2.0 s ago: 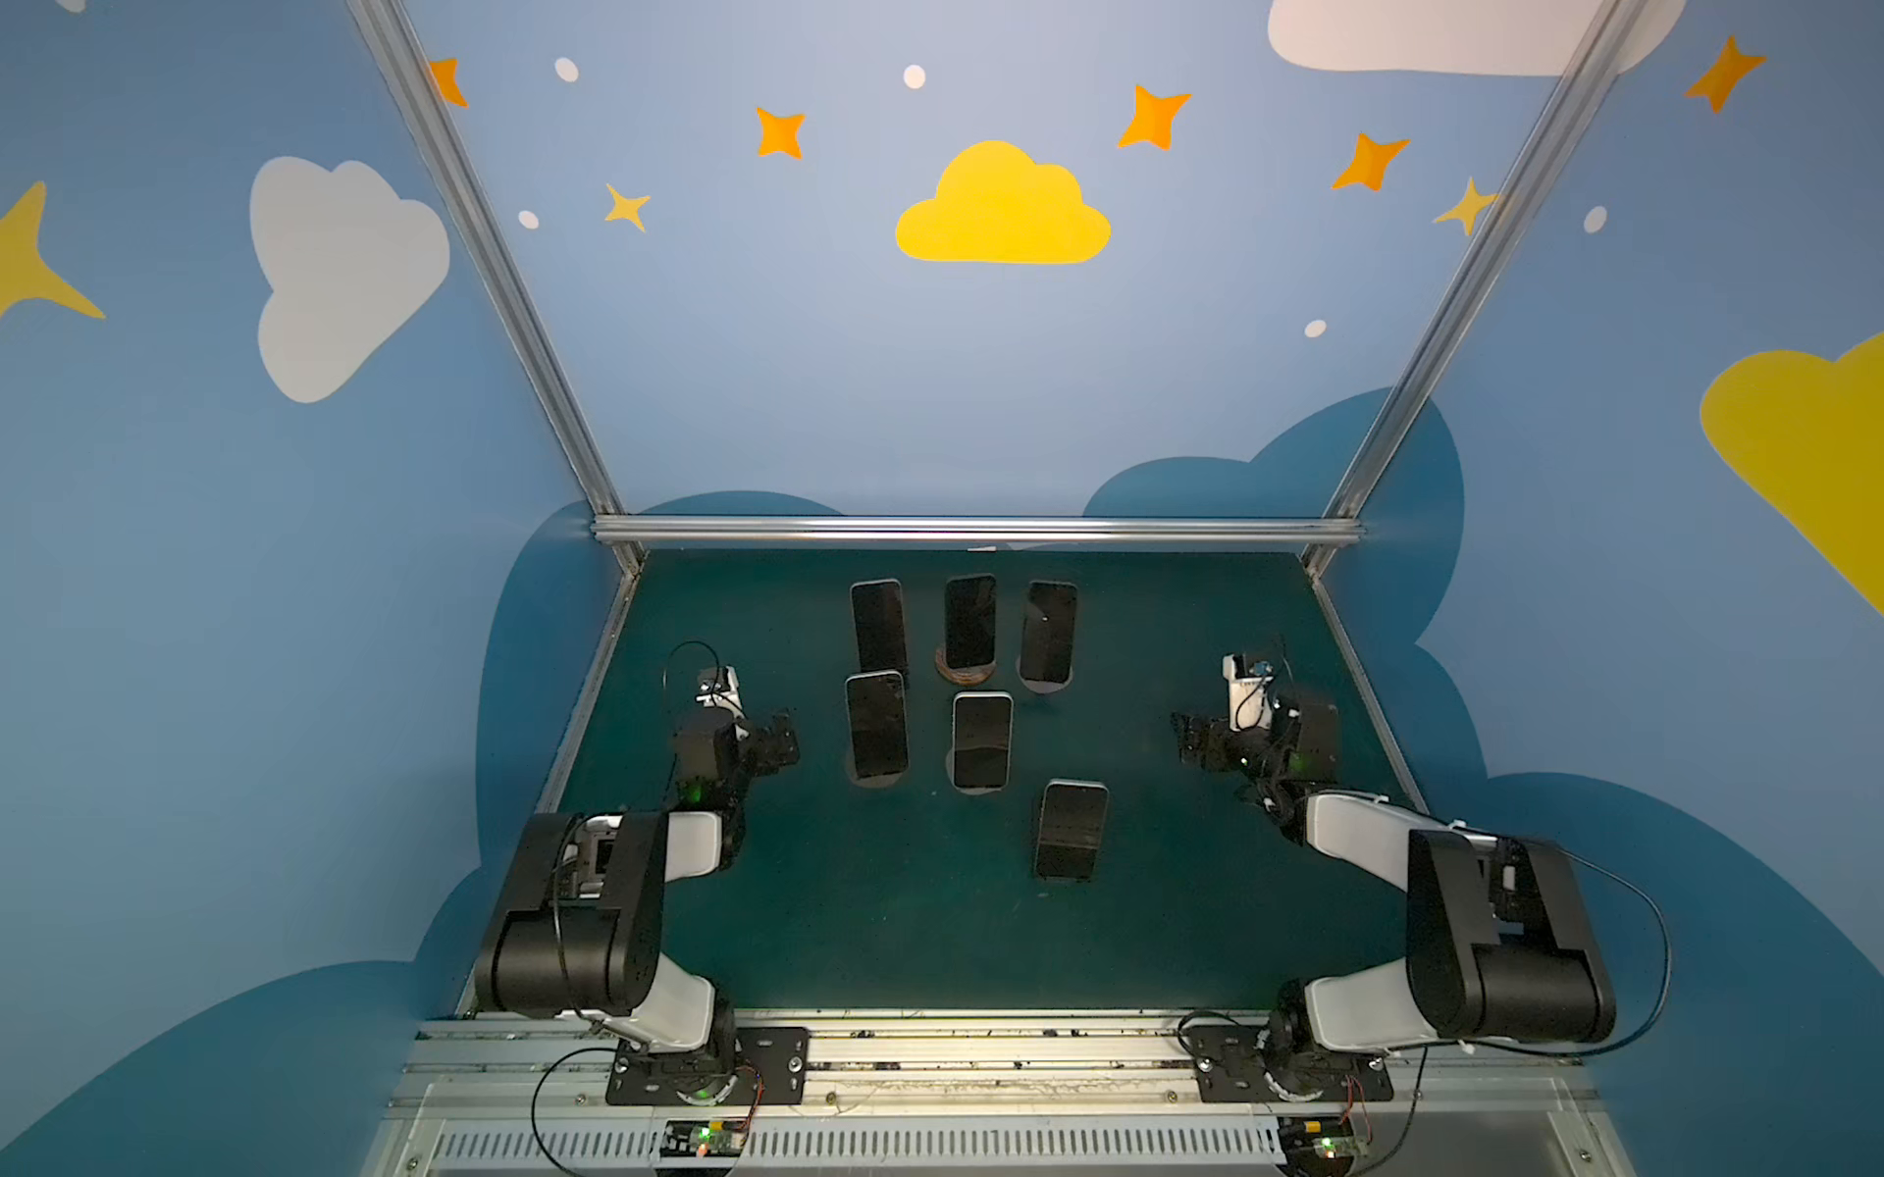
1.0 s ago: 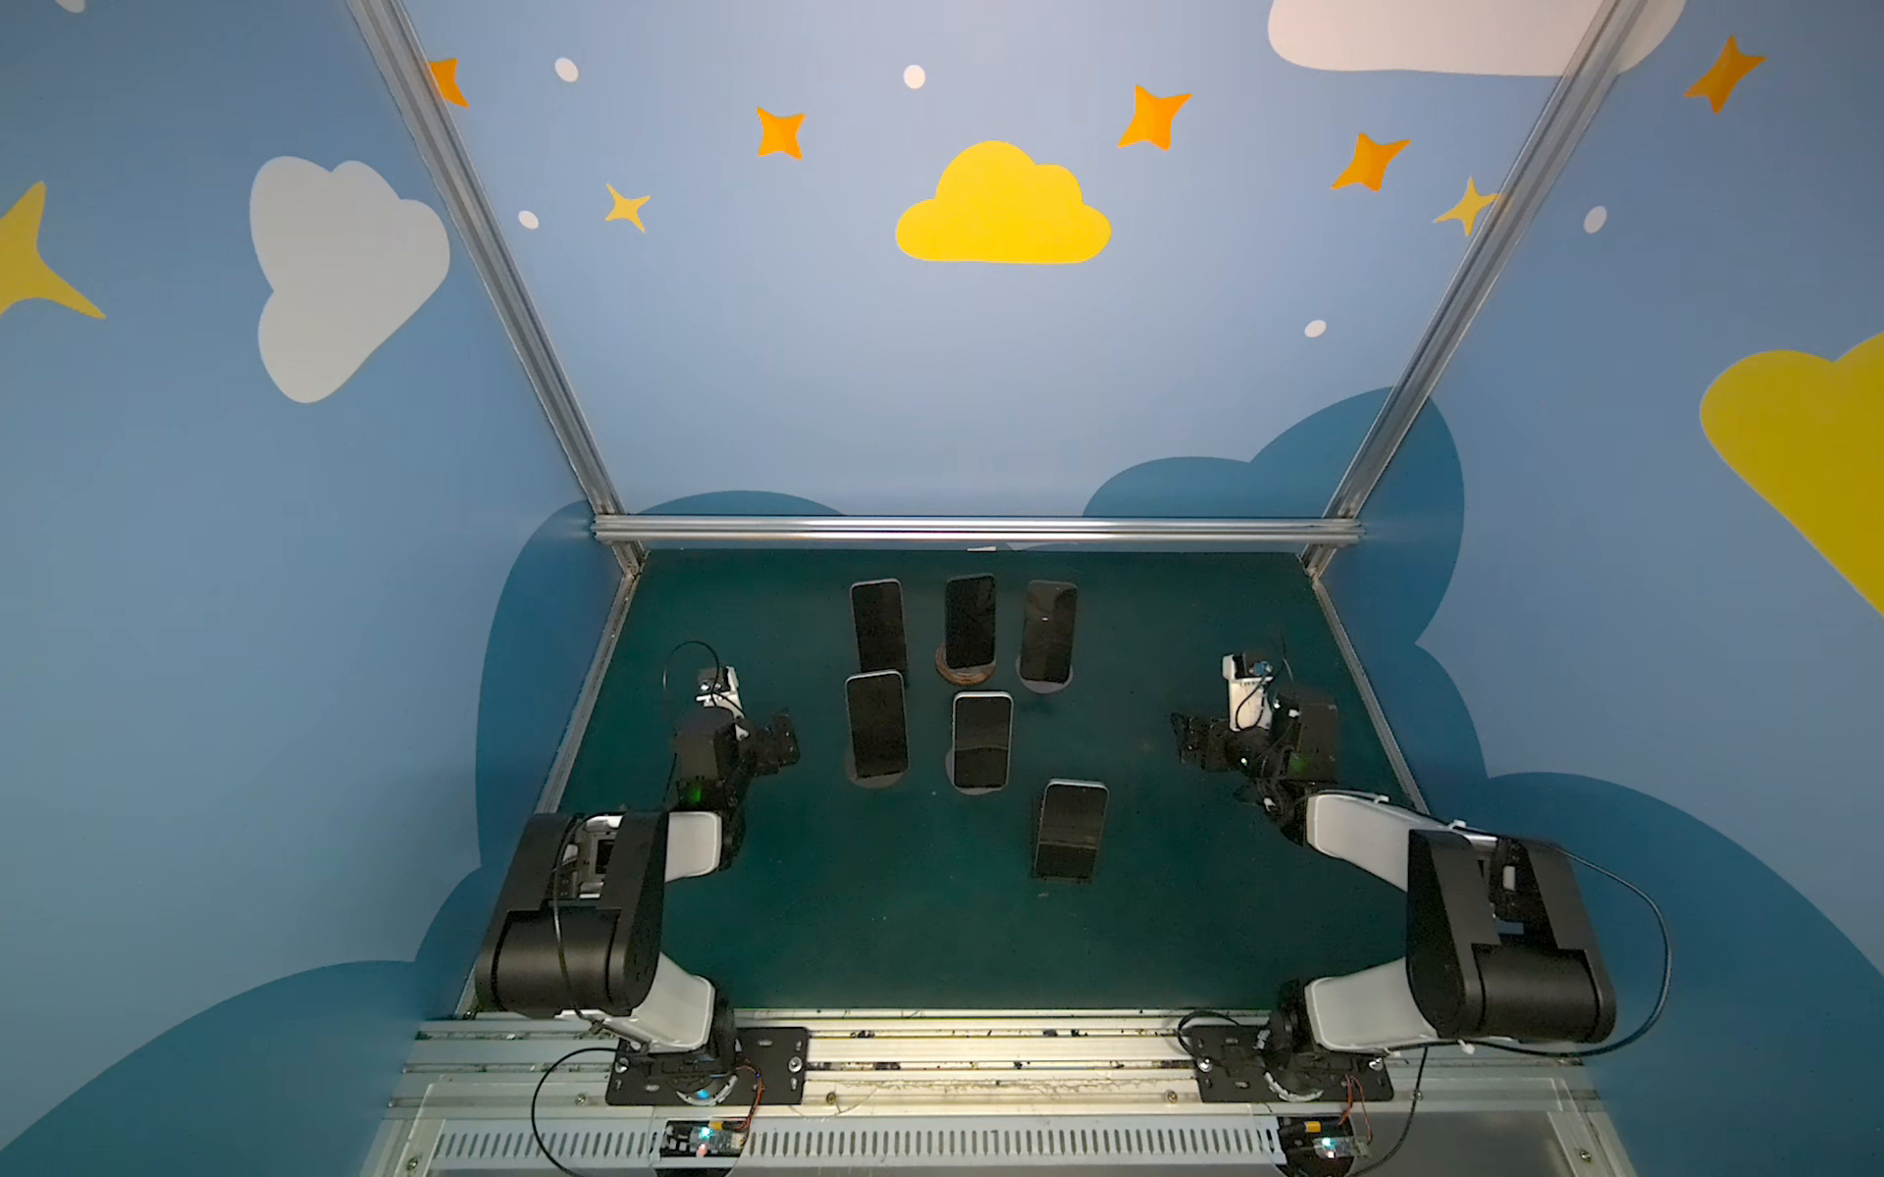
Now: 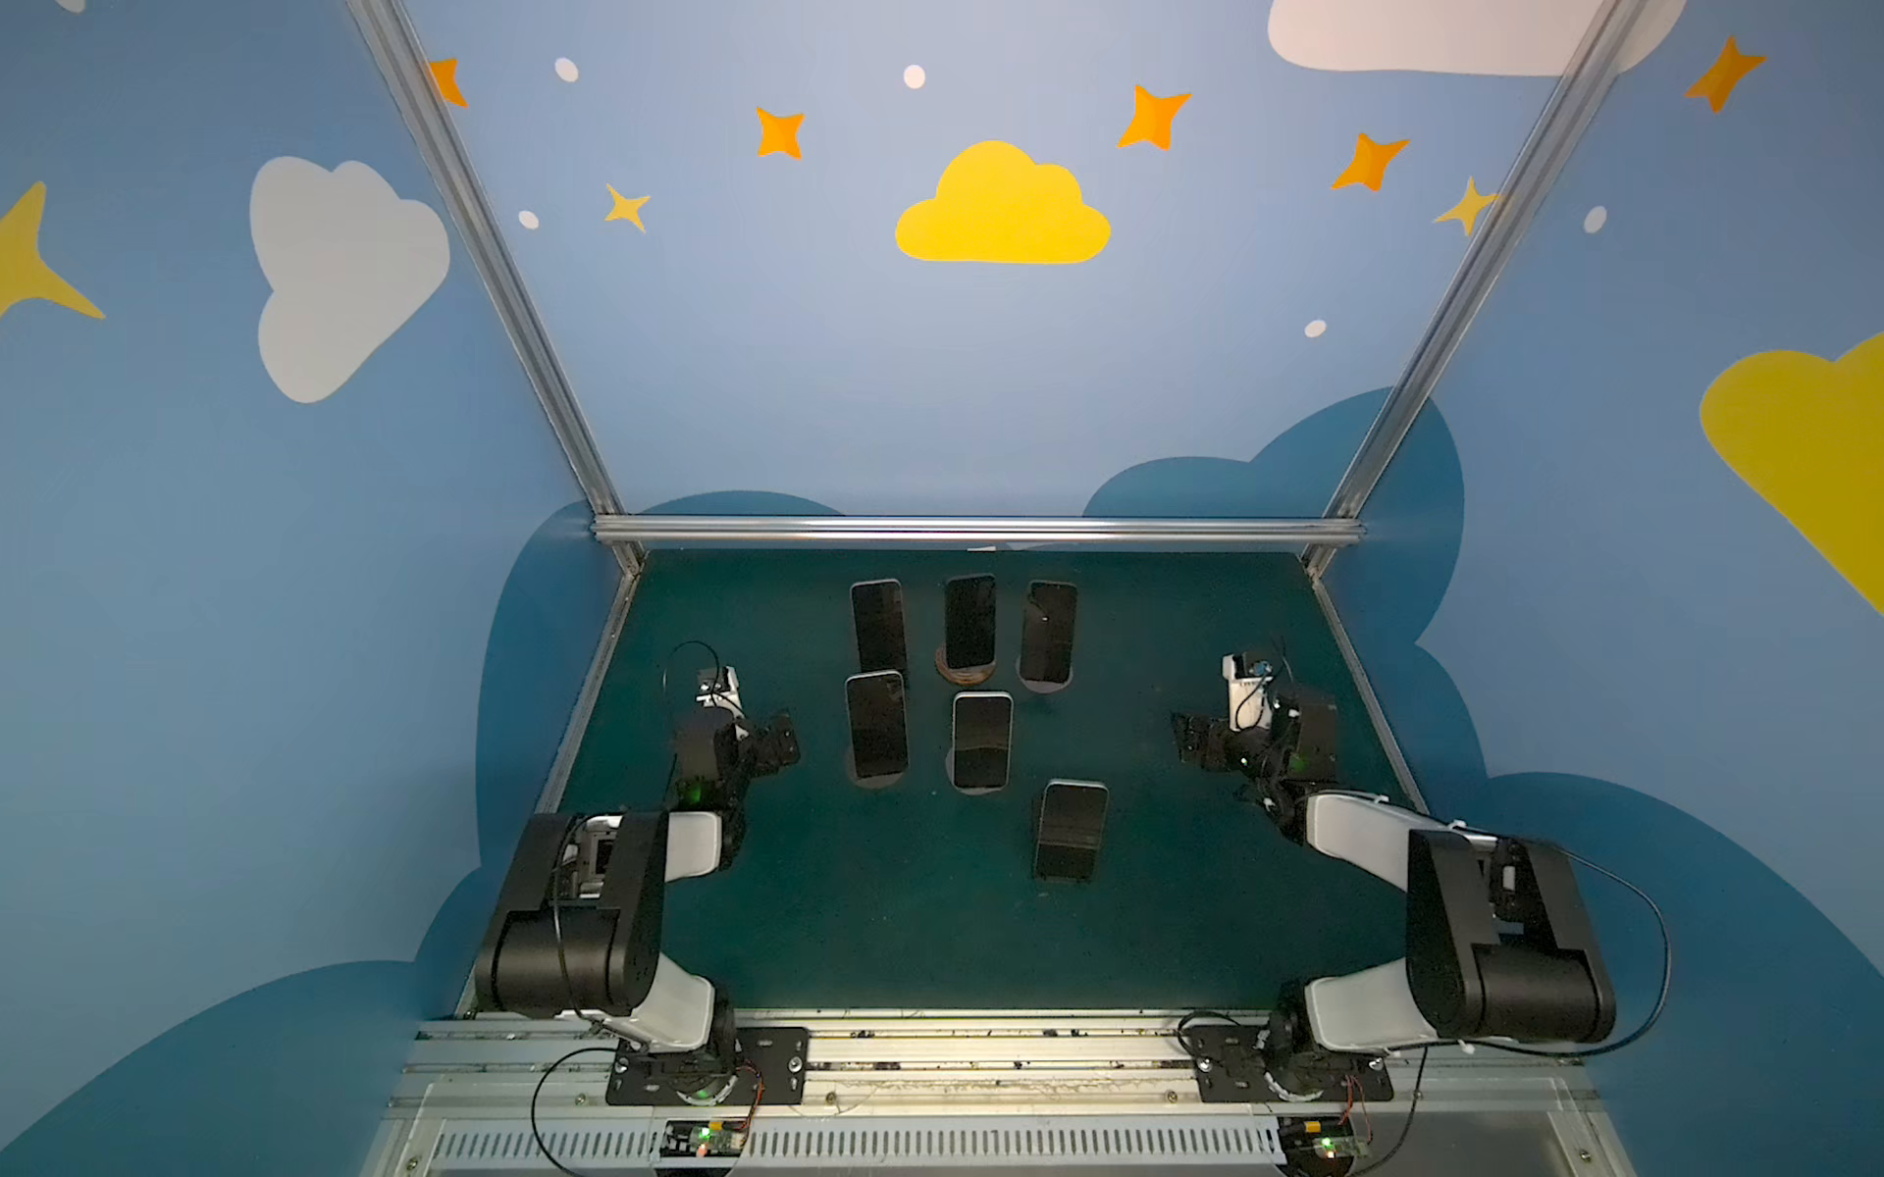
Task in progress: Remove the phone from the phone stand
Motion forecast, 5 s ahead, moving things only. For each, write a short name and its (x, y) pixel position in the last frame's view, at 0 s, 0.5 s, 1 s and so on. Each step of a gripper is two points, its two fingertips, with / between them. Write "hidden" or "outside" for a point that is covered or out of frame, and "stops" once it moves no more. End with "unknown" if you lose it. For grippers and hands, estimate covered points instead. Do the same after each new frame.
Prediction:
left gripper: (795, 756)/(789, 724) (794, 756)/(788, 724) (776, 726)/(765, 691) (721, 601)/(692, 558) (762, 574)/(754, 536) (793, 614)/(780, 575) (824, 653)/(807, 615) (832, 653)/(814, 615) stops
right gripper: (1181, 750)/(1177, 718) (1182, 750)/(1180, 718) (1204, 724)/(1209, 690) (1251, 638)/(1272, 596) (1189, 721)/(1201, 677) (1138, 749)/(1144, 703) (1086, 777)/(1086, 730) (1062, 821)/(1067, 776) (1045, 834)/(1053, 790) stops

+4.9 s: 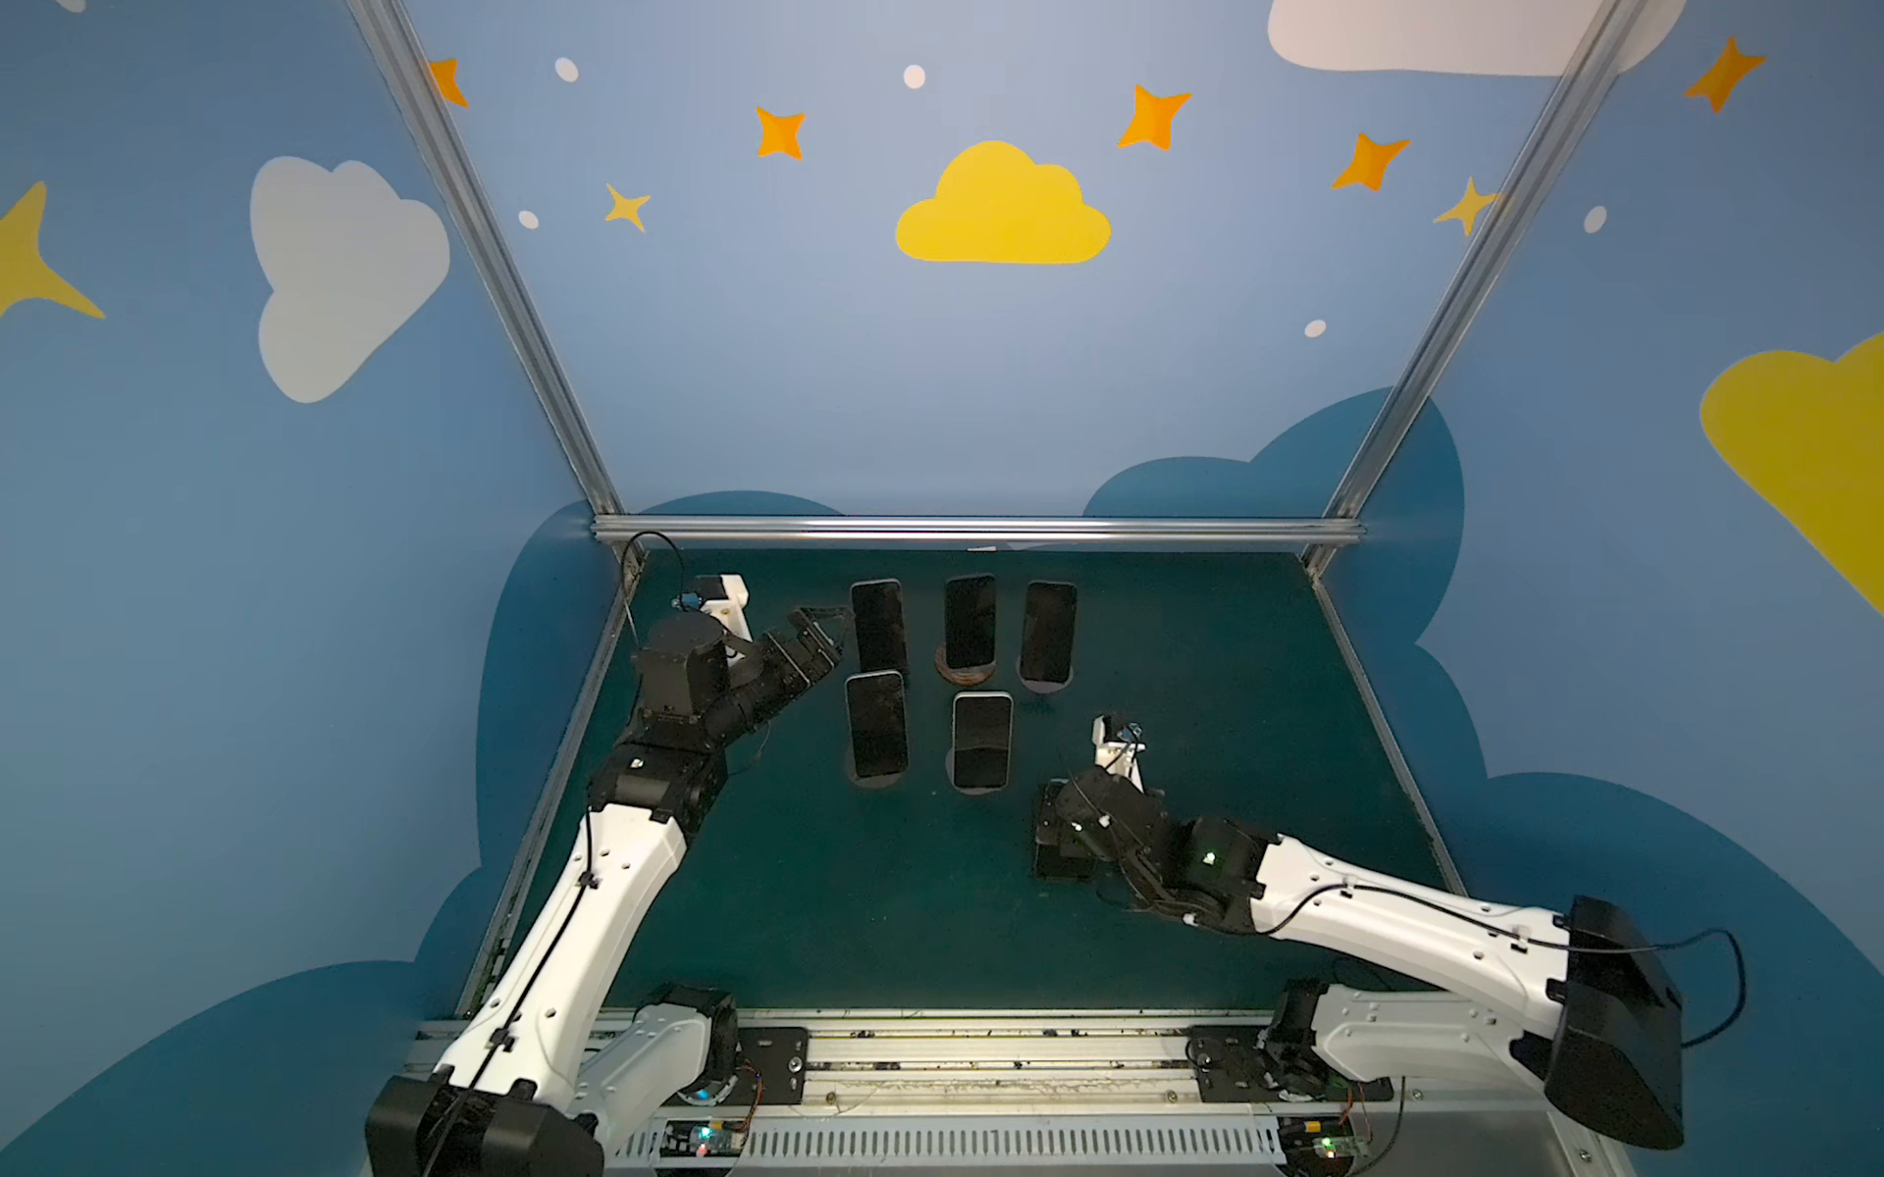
black smartphone: (1071, 827) (1071, 827) (1071, 827) (1075, 825) (1078, 822) (1092, 817) (1119, 803) (1143, 791) (1164, 775) (1184, 758) (1204, 742)
left gripper: (842, 650)/(824, 612) (845, 650)/(827, 612) (845, 650)/(827, 612) (845, 650)/(828, 612) (845, 650)/(829, 612) (847, 650)/(834, 612) (857, 653)/(853, 614) (864, 653)/(866, 617) (875, 663)/(875, 626) (886, 676)/(883, 637) (898, 689)/(892, 647)
right gripper: (1039, 839)/(1048, 794) (1036, 842)/(1048, 800) (1036, 842)/(1048, 803) (1042, 836)/(1067, 807) (1048, 830)/(1086, 810) (1063, 819)/(1112, 806) (1090, 792)/(1142, 784) (1112, 776)/(1167, 773) (1133, 763)/(1188, 761) (1155, 749)/(1209, 748) (1177, 736)/(1230, 736)

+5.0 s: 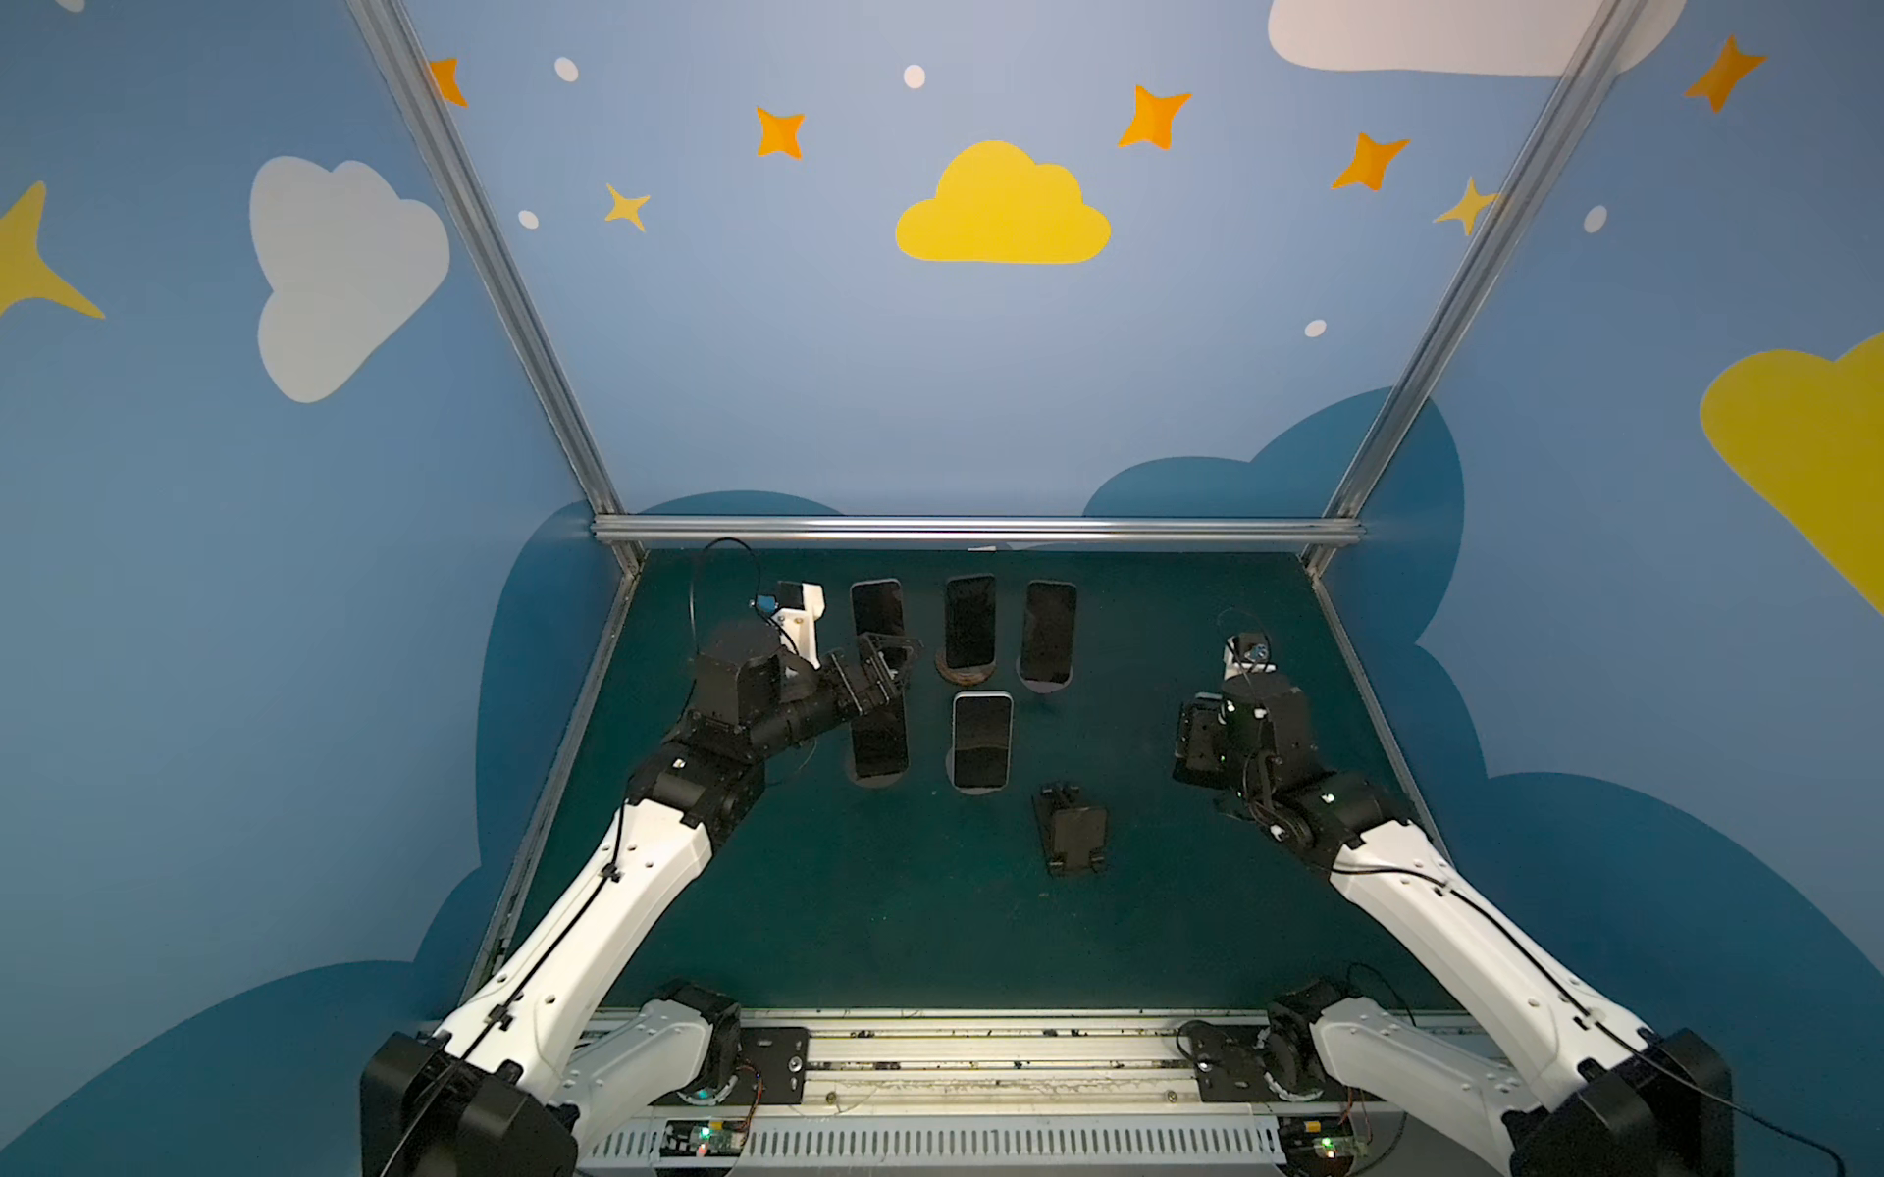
black smartphone: (1204, 742) (1204, 746) (1201, 740) (1197, 705) (1173, 700) (1167, 700) (1163, 700) (1161, 701) (1155, 703) stops
right gripper: (1177, 736)/(1230, 736) (1180, 736)/(1230, 738) (1176, 724)/(1228, 727) (1168, 683)/(1224, 685) (1144, 664)/(1200, 664) (1137, 659)/(1193, 659) (1133, 656)/(1189, 656) (1132, 658)/(1187, 658) (1127, 664)/(1183, 664) stops

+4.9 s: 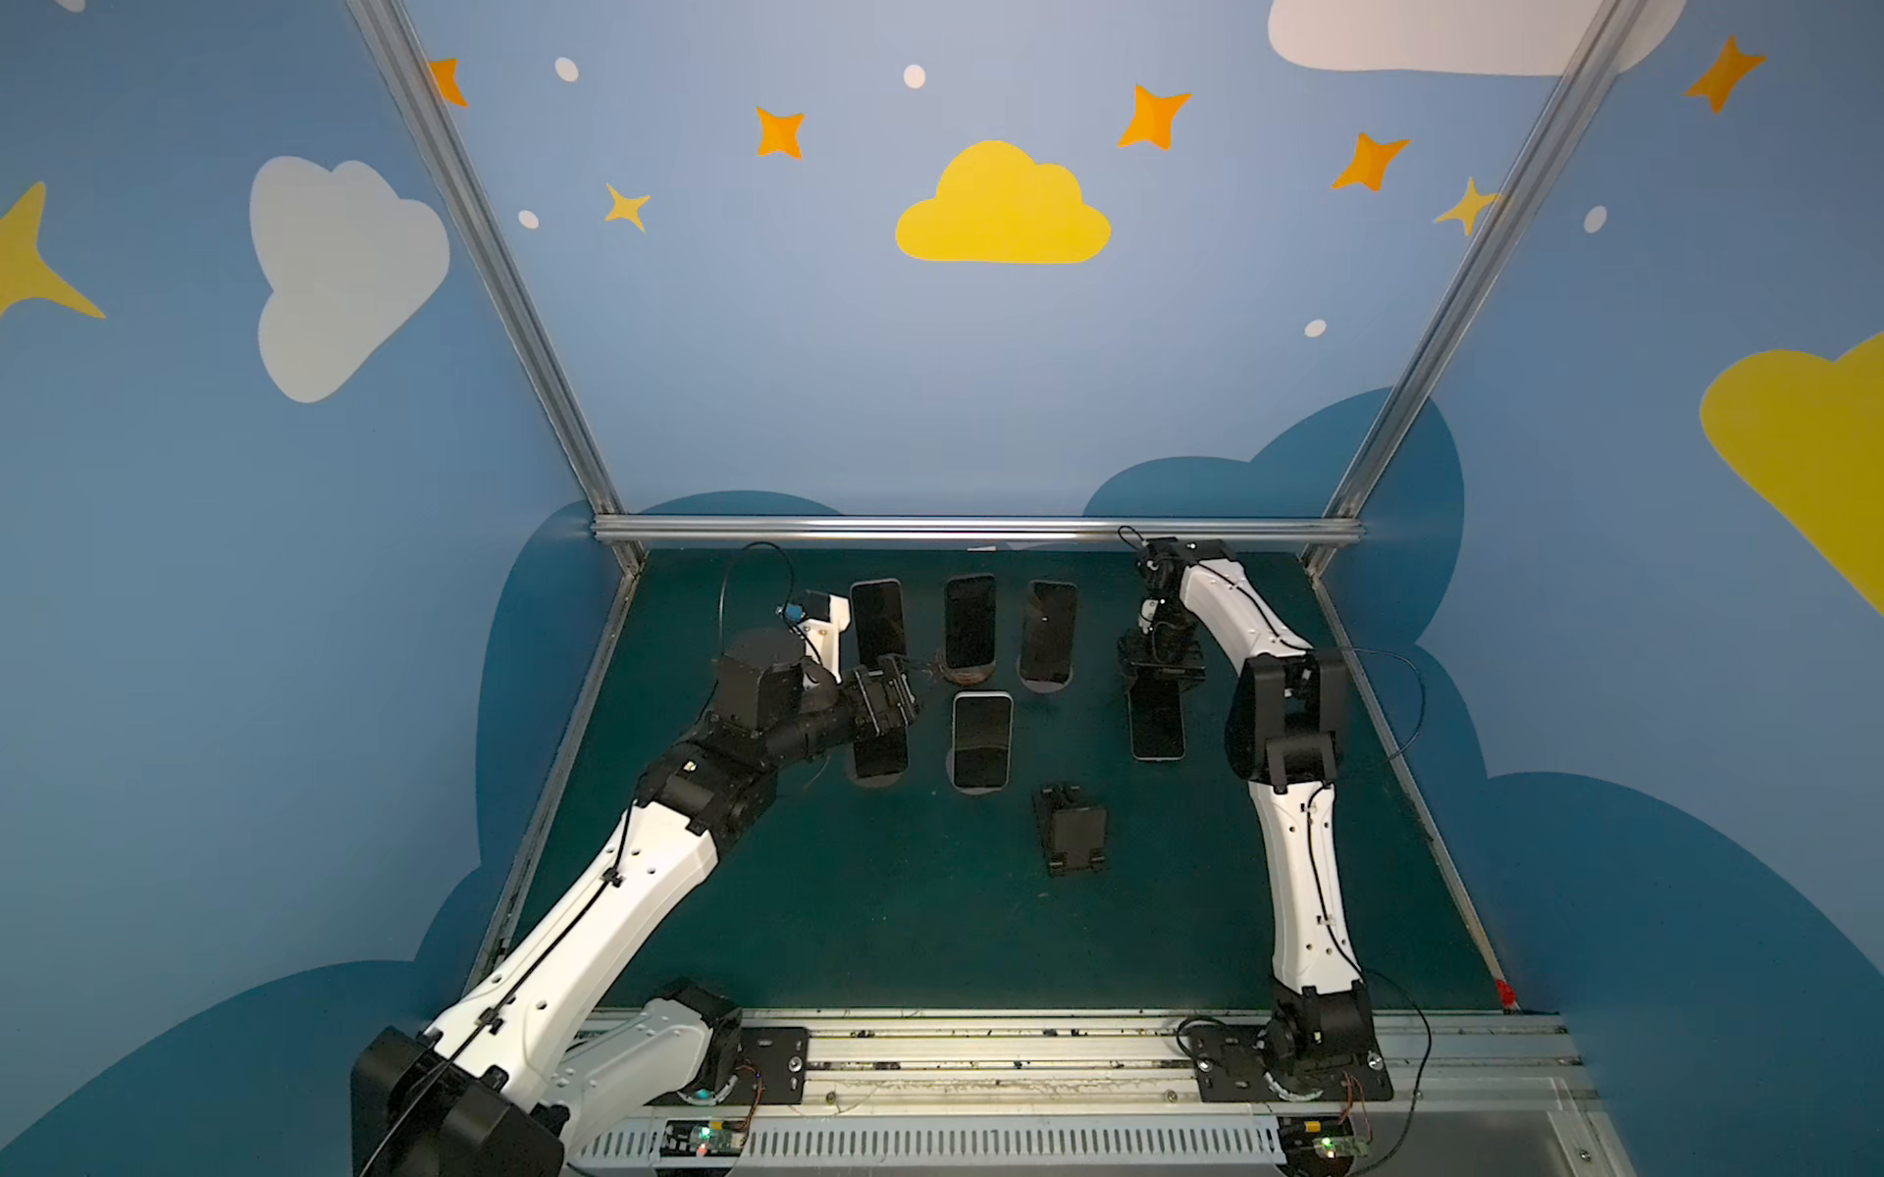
left gripper: (915, 712)/(904, 668) (916, 712)/(904, 668) (918, 712)/(906, 668) (921, 715)/(909, 671) (917, 711)/(910, 669) (953, 756)/(947, 709) (1056, 837)/(1050, 791) (1120, 875)/(1116, 832) (1135, 878)/(1132, 837) (1101, 850)/(1098, 815) (1087, 845)/(1086, 819)
right gripper: (1125, 677)/(1183, 677) (1122, 674)/(1189, 674) (1122, 676)/(1192, 676) (1122, 679)/(1195, 679) (1141, 656)/(1165, 631) (1166, 716)/(1176, 673) (1180, 735)/(1192, 688) stops

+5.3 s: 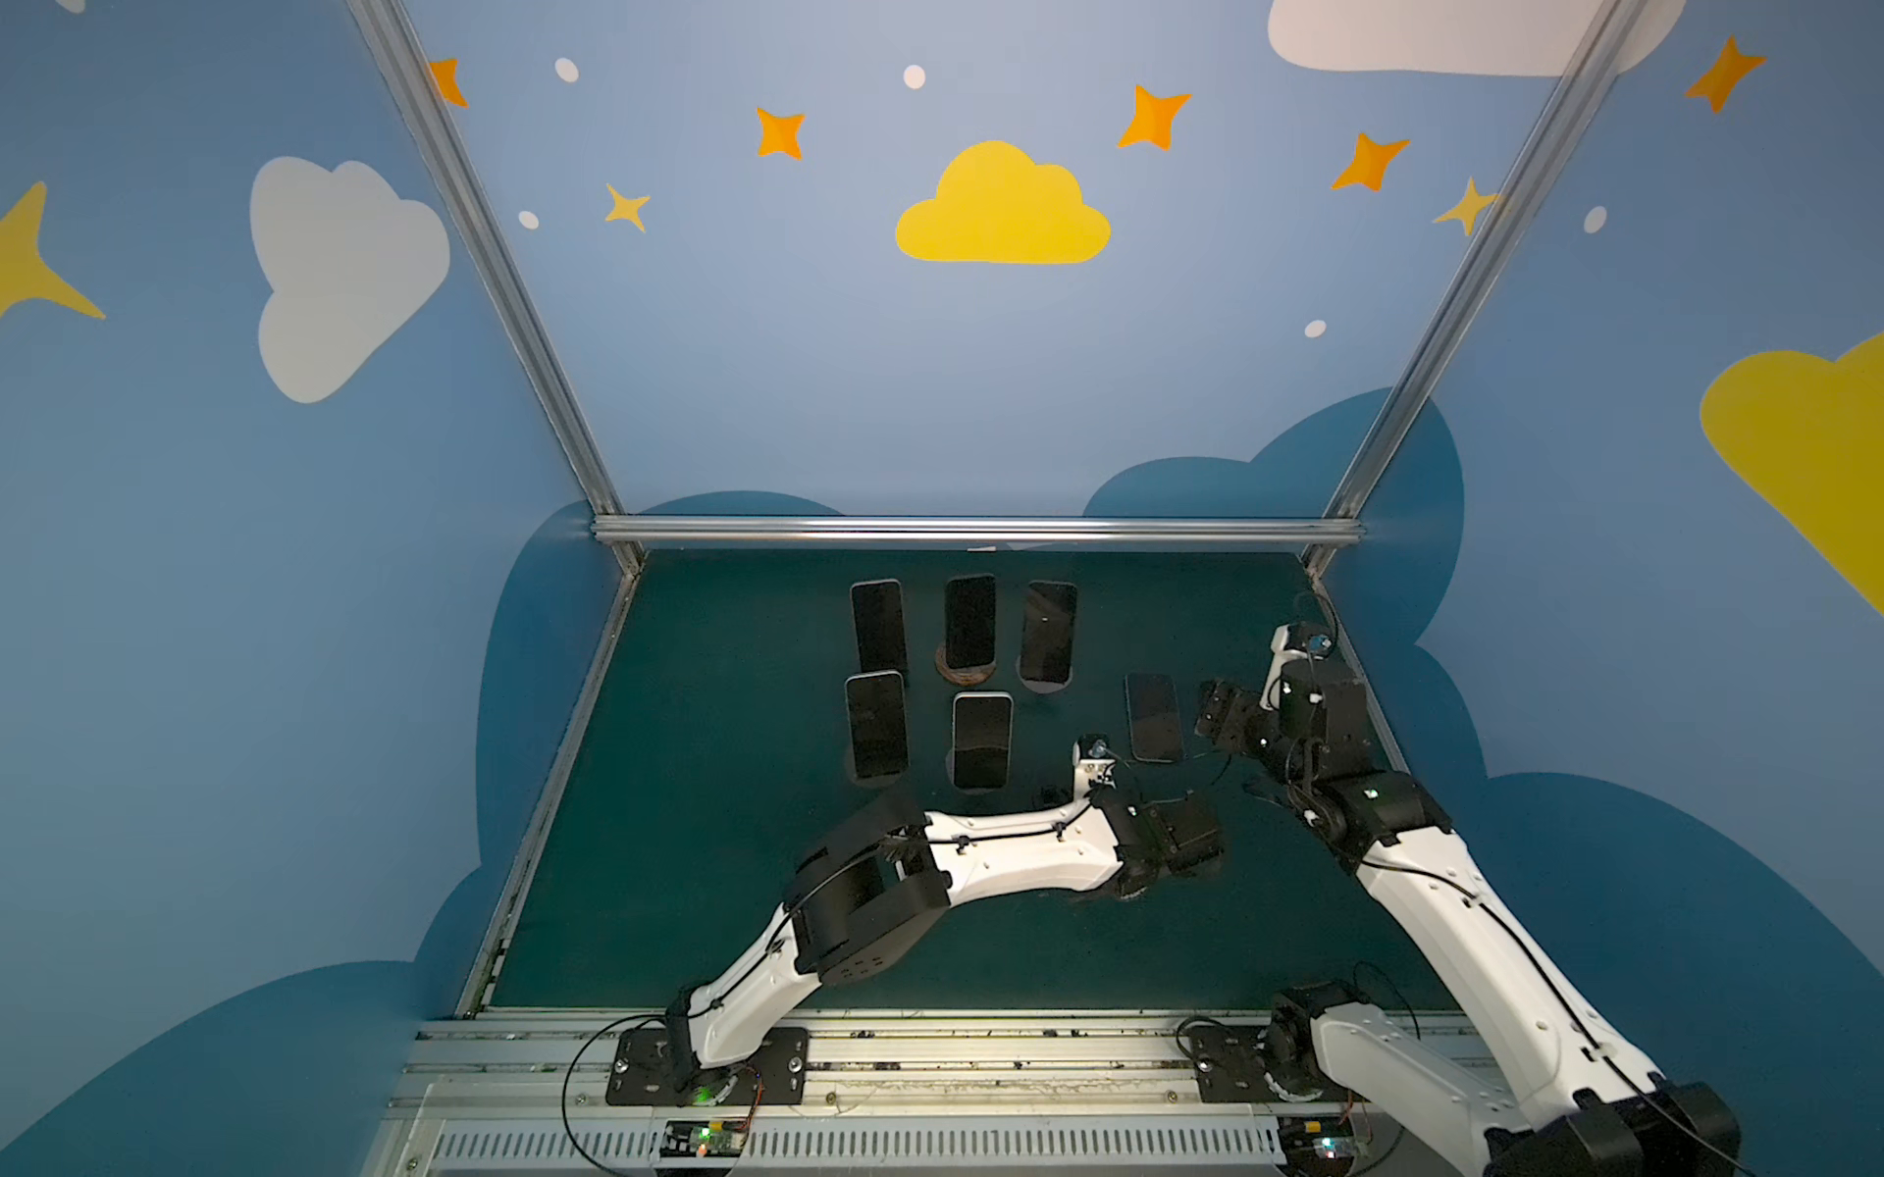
black phone stand: (1071, 833) (1080, 826) (1080, 800) hidden hidden (742, 644) (765, 650) stops
left gripper: (1080, 842)/(1080, 821) (1092, 841)/(1092, 820) (1060, 799)/(1057, 779) (892, 703)/(878, 688) (741, 623)/(720, 618) (751, 636)/(730, 636) (771, 636)/(751, 636) (783, 626)/(754, 626) (784, 609)/(748, 604) (741, 586)/(705, 560) (707, 634)/(669, 596)
right gripper: (1195, 727)/(1207, 683) (1195, 727)/(1207, 683) (1195, 727)/(1206, 683) (1192, 727)/(1204, 683) (1192, 727)/(1204, 683) (1189, 727)/(1201, 683) (1183, 724)/(1192, 680) (1177, 727)/(1187, 681) (1172, 726)/(1183, 680) (1172, 708)/(1183, 663) (1154, 691)/(1163, 643)

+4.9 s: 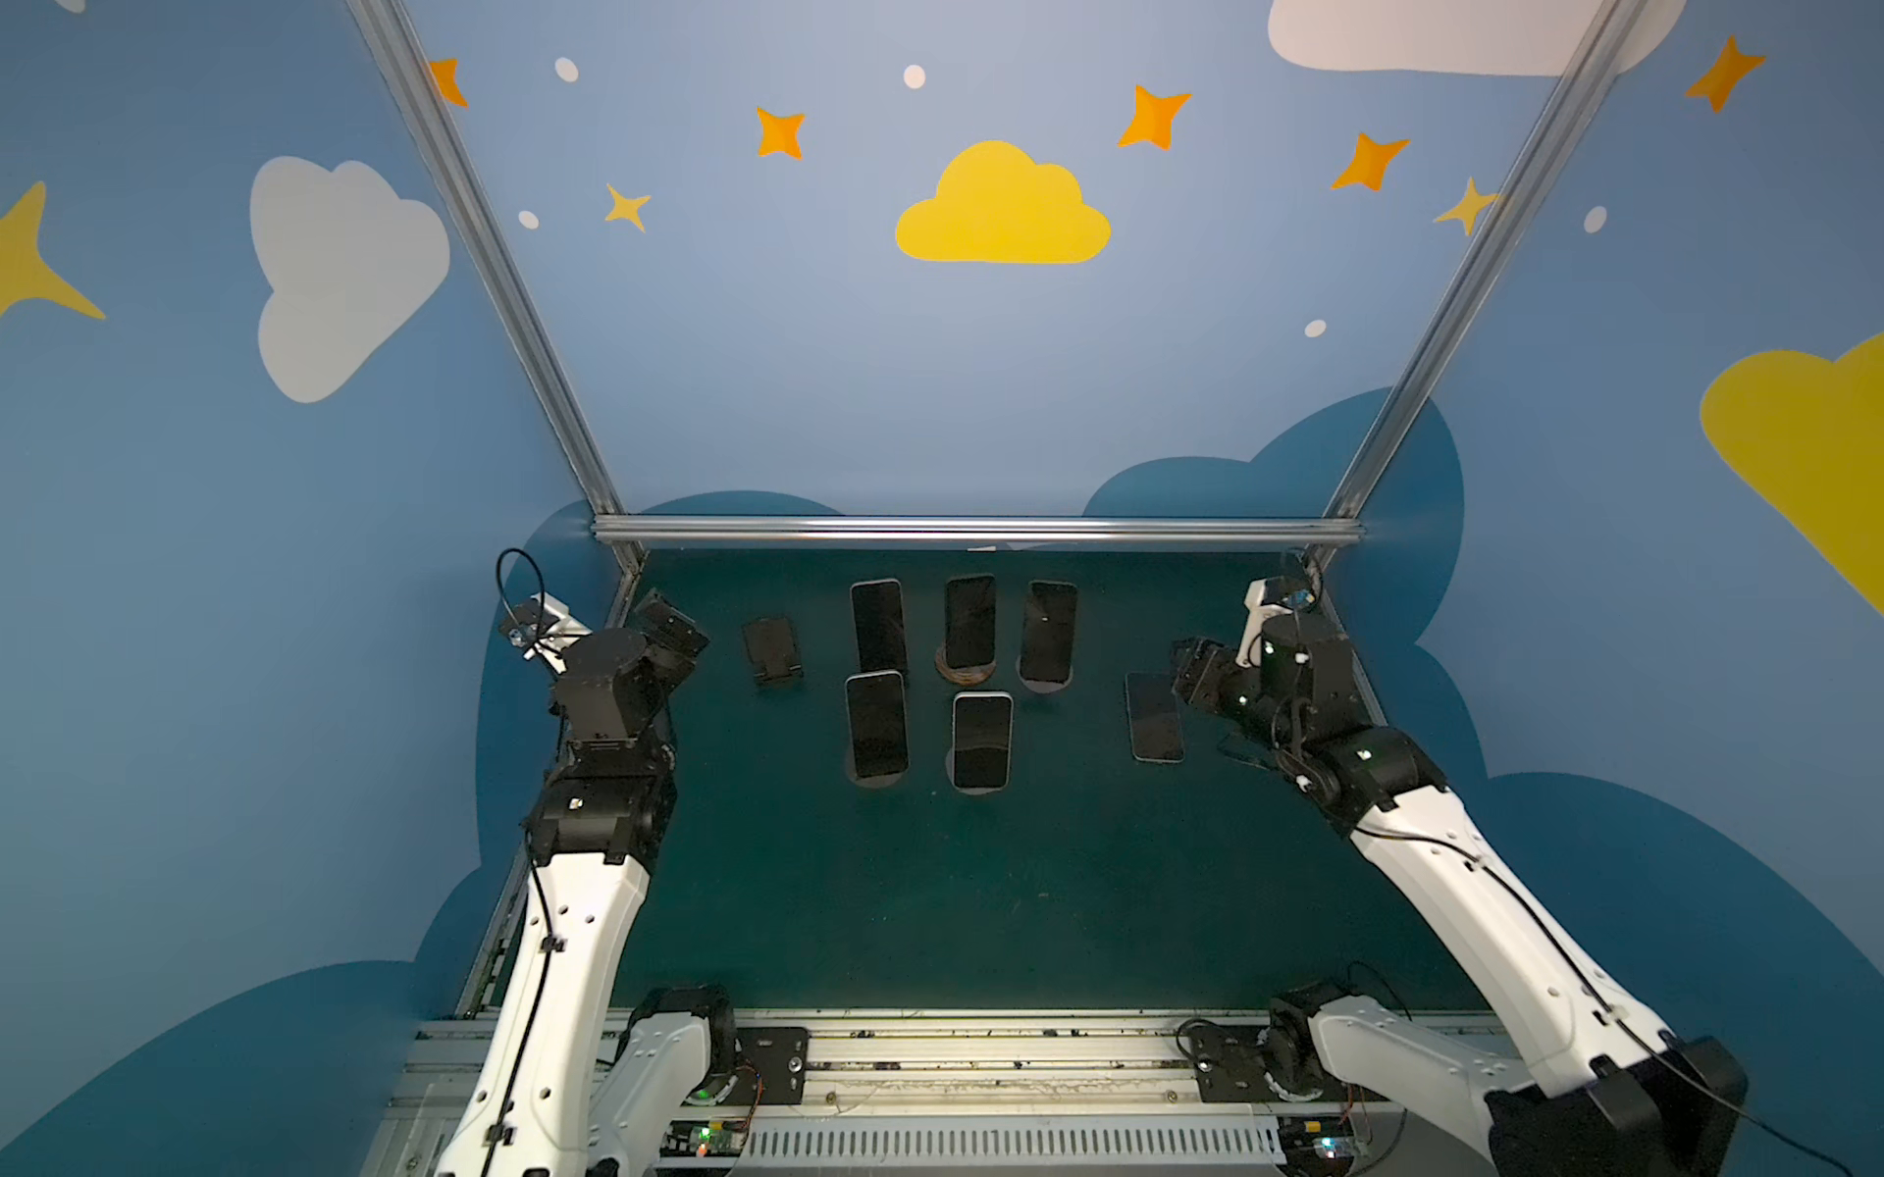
left gripper: (703, 636)/(665, 597) (721, 627)/(686, 588) (756, 614)/(728, 573) (779, 614)/(755, 573) (787, 622)/(763, 582) stops
right gripper: (1174, 691)/(1183, 644) (1074, 691)/(1080, 639) (1055, 679)/(1057, 623) (1030, 727)/(1031, 670) (998, 743)/(1002, 692) (966, 759)/(974, 715) (957, 753)/(966, 709) (945, 753)/(954, 709) stops

